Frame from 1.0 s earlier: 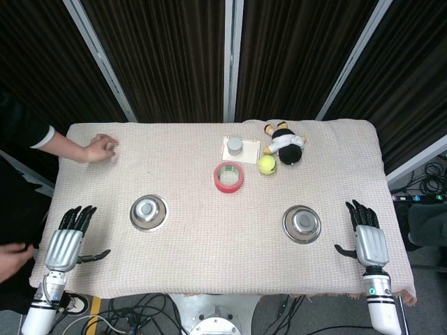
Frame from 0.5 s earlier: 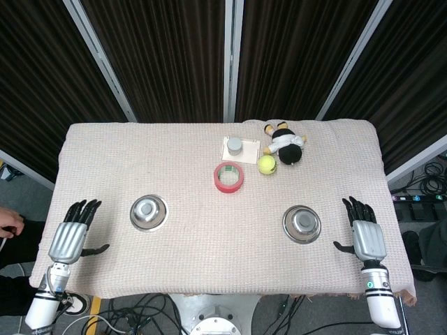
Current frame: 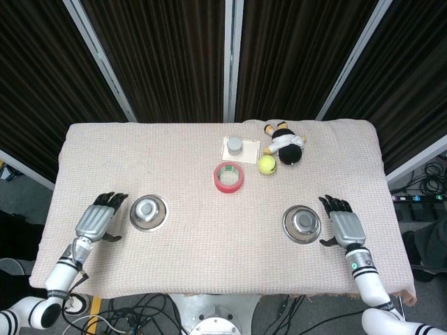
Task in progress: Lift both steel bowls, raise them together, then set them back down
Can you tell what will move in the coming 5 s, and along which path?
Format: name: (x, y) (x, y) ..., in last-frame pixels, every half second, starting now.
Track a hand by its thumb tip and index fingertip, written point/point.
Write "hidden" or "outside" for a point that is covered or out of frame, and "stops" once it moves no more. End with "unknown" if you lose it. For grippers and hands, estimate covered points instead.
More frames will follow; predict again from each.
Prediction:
steel bowl: (149, 213) (149, 213) (149, 213) (150, 213) (152, 211) (147, 187) (163, 191) (182, 193) (188, 196) (175, 194) (167, 193)
steel bowl: (302, 224) (302, 224) (302, 224) (301, 223) (302, 219) (302, 204) (272, 190) (225, 193) (211, 192) (219, 189) (230, 190)
left robot hand: (121, 237)/(128, 195) (126, 229)/(137, 188) (145, 230)/(156, 191) (147, 229)/(158, 195) (148, 225)/(158, 195) (150, 206)/(147, 172) (170, 209)/(161, 175) (186, 212)/(178, 177) (193, 215)/(185, 178) (180, 213)/(172, 175) (170, 213)/(163, 175)
right robot hand: (320, 241)/(319, 198) (309, 239)/(303, 198) (306, 234)/(298, 200) (304, 233)/(295, 202) (303, 231)/(298, 202) (299, 221)/(302, 187) (267, 210)/(272, 170) (223, 213)/(222, 172) (210, 211)/(207, 171) (218, 208)/(216, 168) (227, 210)/(226, 169)

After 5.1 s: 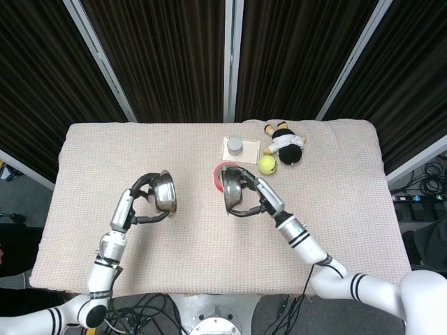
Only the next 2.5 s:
steel bowl: (165, 193) (142, 208) (139, 204) (145, 205) stops
steel bowl: (232, 190) (281, 200) (302, 221) (298, 221) (293, 221) (293, 221)
left robot hand: (168, 213)/(161, 175) (140, 225)/(147, 193) (137, 220)/(144, 188) (139, 219)/(146, 184) (126, 219)/(126, 177) (108, 222)/(97, 179)
right robot hand: (229, 210)/(228, 169) (281, 218)/(284, 183) (301, 236)/(301, 204) (299, 240)/(298, 203) (306, 244)/(307, 200) (316, 244)/(321, 200)

